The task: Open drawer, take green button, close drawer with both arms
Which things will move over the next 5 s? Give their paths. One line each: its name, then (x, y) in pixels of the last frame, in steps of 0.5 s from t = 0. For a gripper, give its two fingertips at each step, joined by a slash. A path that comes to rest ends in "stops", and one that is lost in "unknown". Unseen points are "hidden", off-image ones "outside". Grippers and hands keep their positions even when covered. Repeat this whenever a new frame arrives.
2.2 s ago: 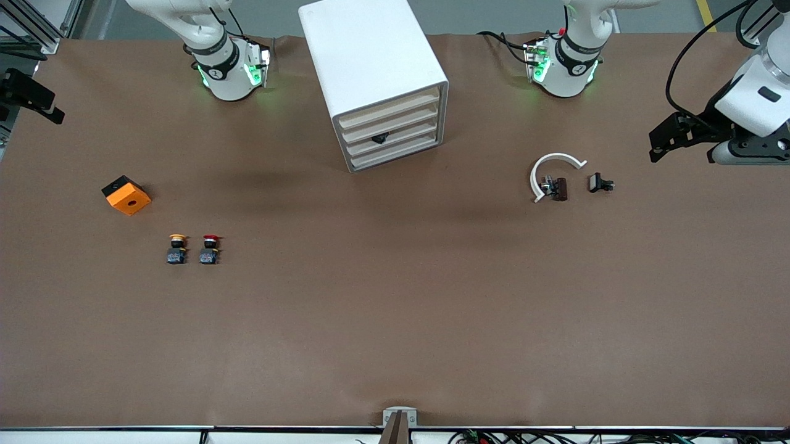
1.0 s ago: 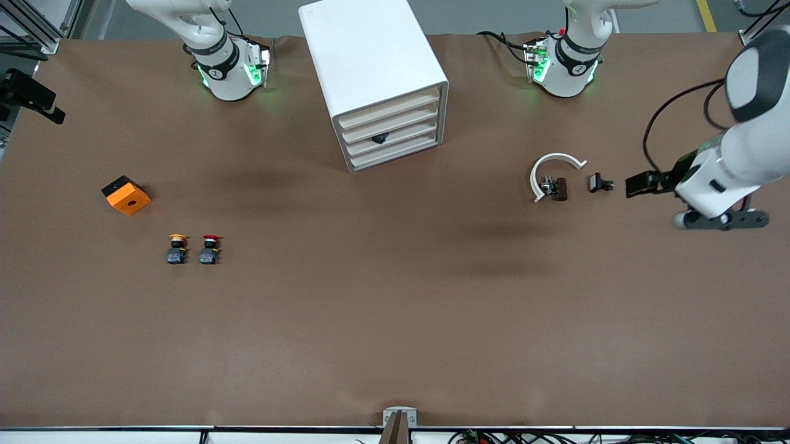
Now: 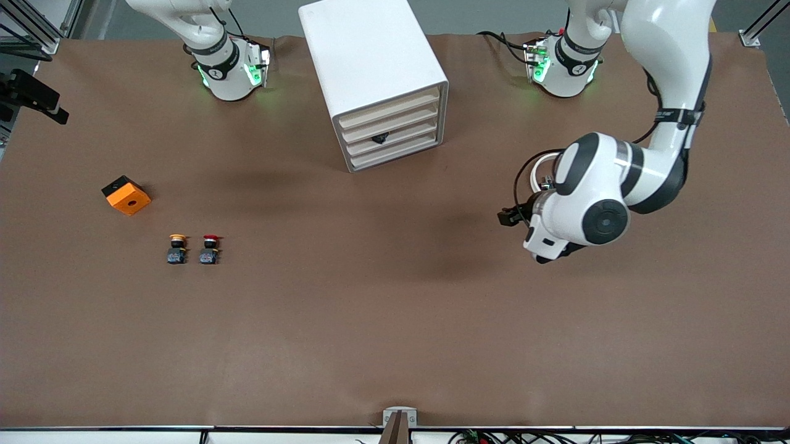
robot's left gripper: (505, 212)/(538, 197) (469, 194)/(492, 169) (452, 162)/(465, 136) (440, 159)/(445, 134) (440, 156)/(445, 135) (434, 147)/(436, 132) (431, 140)/(432, 129) (431, 138)/(431, 128) (426, 130)/(426, 125) (426, 129)/(426, 126) (430, 137)/(429, 135)

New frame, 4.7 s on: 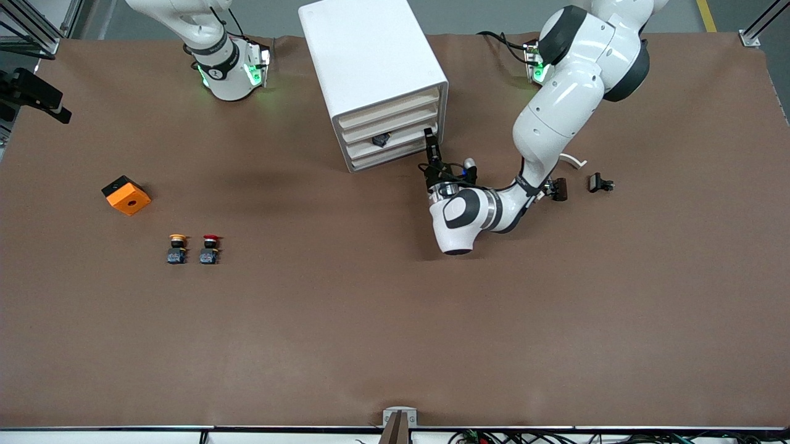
white drawer: (384, 117) (389, 128) (392, 135) (395, 142) stops
green push button: (384, 136) (390, 147) (394, 154) (397, 162) (400, 168) (400, 168) (400, 168) (400, 168) (400, 168) (400, 168) hidden
robot's left gripper: (427, 131)/(427, 128) (433, 145)/(433, 142) (442, 159)/(442, 157) (445, 163)/(445, 161) (445, 166)/(444, 156) (445, 173)/(445, 156) (460, 184)/(471, 159) (485, 191)/(508, 163) (477, 199)/(503, 175) (466, 205)/(495, 184) (466, 204)/(495, 184)
robot's right gripper: (15, 117)/(68, 119) (13, 116)/(66, 118) (12, 118)/(64, 121) (59, 164)/(105, 167) (84, 176)/(129, 183) (192, 163)/(231, 180) (298, 151)/(331, 171) (344, 154)/(377, 170) (367, 158)/(399, 171) (375, 168)/(405, 182) (379, 170)/(408, 185)

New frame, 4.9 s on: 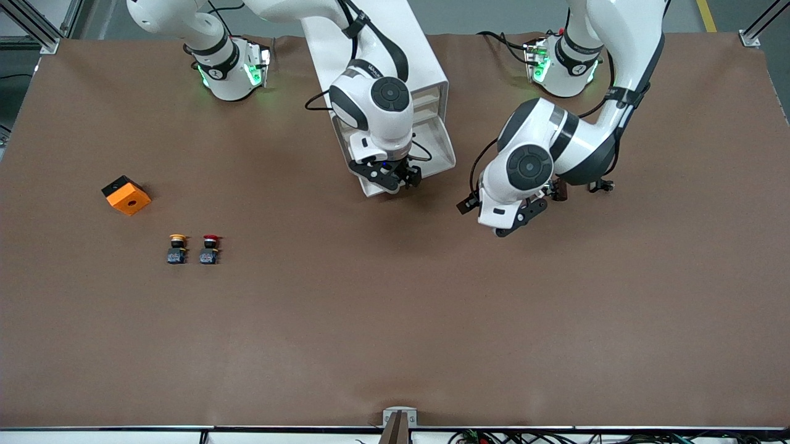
green push button: hidden hidden hidden hidden hidden hidden hidden (355, 181) (279, 210) (242, 230) (241, 240)
robot's left gripper: (467, 204)/(496, 184) (461, 203)/(491, 186) (457, 203)/(487, 186) (456, 209)/(486, 193) (456, 210)/(487, 194) (458, 211)/(488, 195) (458, 211)/(488, 195) (452, 214)/(482, 199) (423, 211)/(453, 199) (406, 196)/(435, 186) (403, 193)/(432, 182)
robot's right gripper: (378, 170)/(407, 185) (381, 169)/(409, 183) (381, 168)/(409, 182) (381, 168)/(410, 183) (383, 170)/(408, 182) (390, 174)/(403, 180) (381, 174)/(394, 181) (342, 186)/(356, 193) (257, 225)/(273, 229) (228, 244)/(244, 246) (230, 251)/(244, 253)

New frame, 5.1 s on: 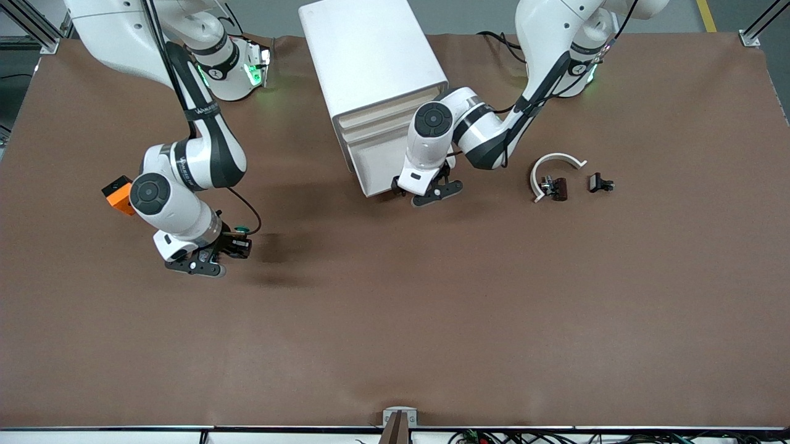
white drawer: (397, 147) (393, 137) (386, 123) (383, 115) stops
robot's left gripper: (403, 193)/(432, 182) (395, 183)/(423, 171) (385, 164)/(412, 151) (380, 160)/(406, 146) (381, 160)/(406, 144) (386, 177)/(412, 160) (428, 208)/(460, 194) (512, 225)/(549, 215) (577, 218)/(620, 215) (616, 198)/(665, 198) (643, 178)/(695, 178)
robot's right gripper: (230, 252)/(244, 255) (231, 256)/(245, 258) (231, 257)/(244, 260) (232, 259)/(246, 261) (233, 259)/(247, 261) (228, 258)/(251, 262) (206, 248)/(239, 253) (128, 217)/(168, 218) (63, 190)/(109, 190) (20, 182)/(70, 184) (9, 172)/(58, 176)

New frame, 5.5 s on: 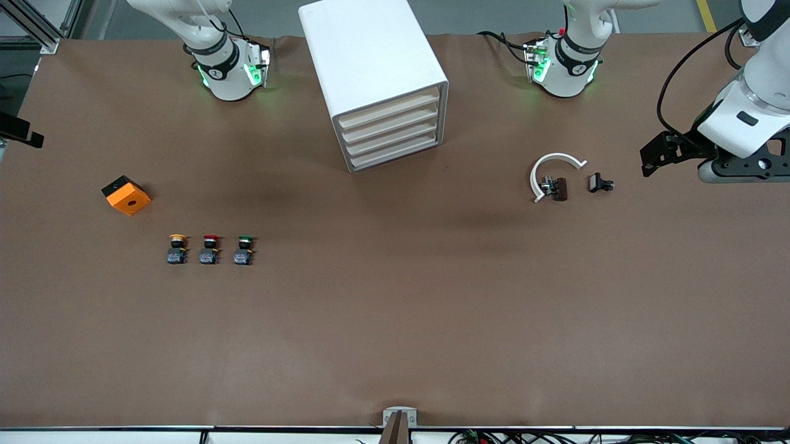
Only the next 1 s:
robot's left gripper: (646, 173)/(697, 172) (654, 156)/(707, 155) (650, 153)/(702, 153)
robot's right gripper: outside/(40, 142) (4, 149)/(54, 153) (9, 141)/(59, 142)

